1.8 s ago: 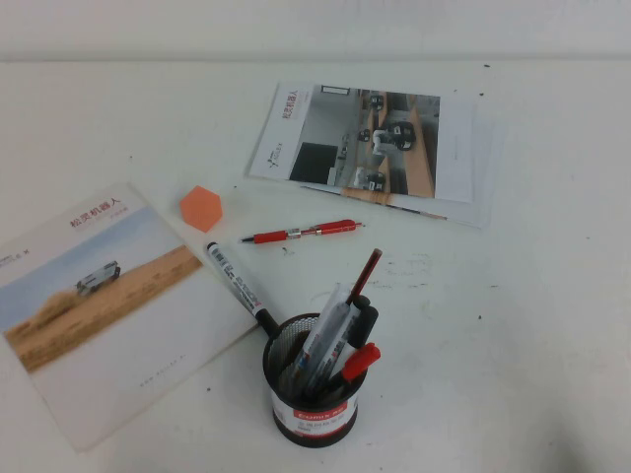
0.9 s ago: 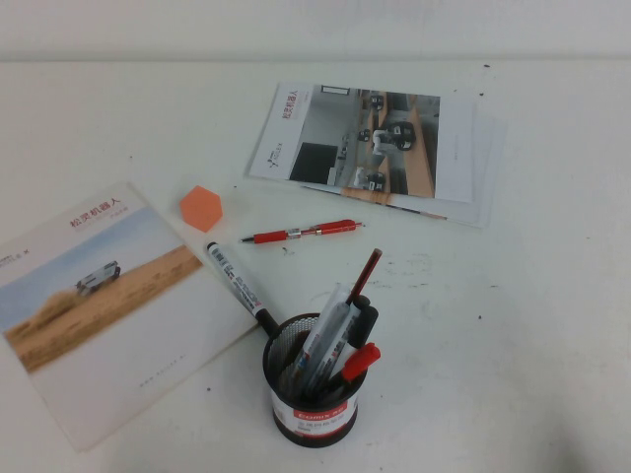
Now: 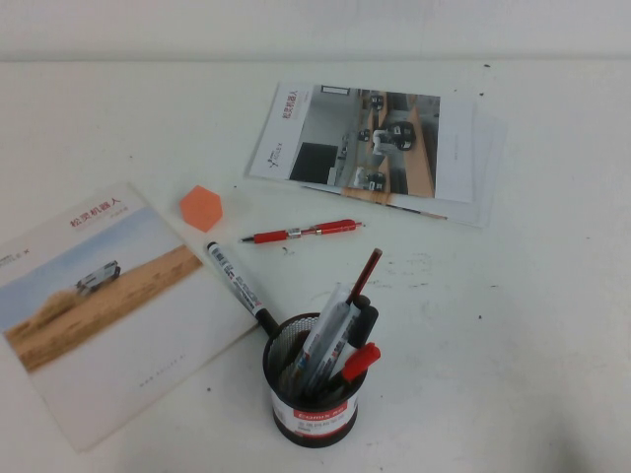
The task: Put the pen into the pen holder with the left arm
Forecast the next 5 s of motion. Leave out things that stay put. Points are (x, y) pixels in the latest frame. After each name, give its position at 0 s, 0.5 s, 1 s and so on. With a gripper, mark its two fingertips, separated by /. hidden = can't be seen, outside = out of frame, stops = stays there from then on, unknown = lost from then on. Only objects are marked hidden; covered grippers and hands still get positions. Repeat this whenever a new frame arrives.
white marker with black cap: (244, 289) (244, 289) (244, 289) (244, 289) (244, 289) (244, 289) (244, 289) (244, 289) (244, 289) (238, 286) (220, 226)
robot's left gripper: outside outside outside outside (98, 252)/(98, 252) (199, 184)/(199, 184) (261, 233)/(263, 233) (240, 257)/(282, 253) (258, 276)/(294, 272) (267, 273)/(276, 273) (270, 199)/(280, 200)

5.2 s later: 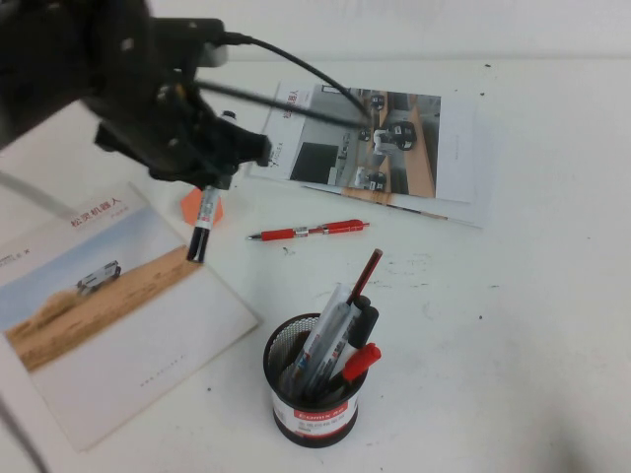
white marker with black cap: (211, 188) (162, 184) (238, 224) (309, 289) (310, 316) (312, 317) (306, 327) stops
robot's left gripper: (245, 165)/(256, 167) (165, 168)/(177, 172) (273, 214)/(283, 221) (356, 295)/(363, 305) (347, 319)/(354, 328) (330, 305)/(358, 342) (208, 239)/(209, 240) (41, 233)/(41, 233) outside outside outside

